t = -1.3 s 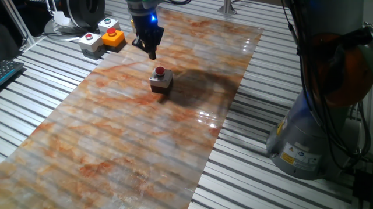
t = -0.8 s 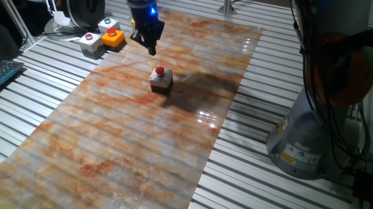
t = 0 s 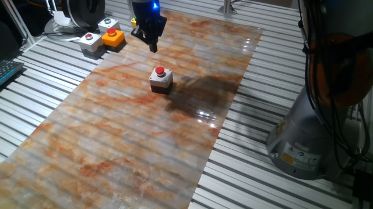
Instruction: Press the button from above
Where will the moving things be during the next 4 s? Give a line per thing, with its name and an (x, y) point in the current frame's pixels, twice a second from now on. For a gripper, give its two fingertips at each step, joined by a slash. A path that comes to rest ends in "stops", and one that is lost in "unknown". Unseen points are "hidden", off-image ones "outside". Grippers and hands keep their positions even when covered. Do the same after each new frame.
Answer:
gripper: (154, 50)/(154, 50) (153, 51)/(153, 51) (153, 50)/(153, 50) (153, 50)/(153, 50) (151, 50)/(151, 50) (150, 50)/(150, 50) (147, 50)/(147, 50) stops

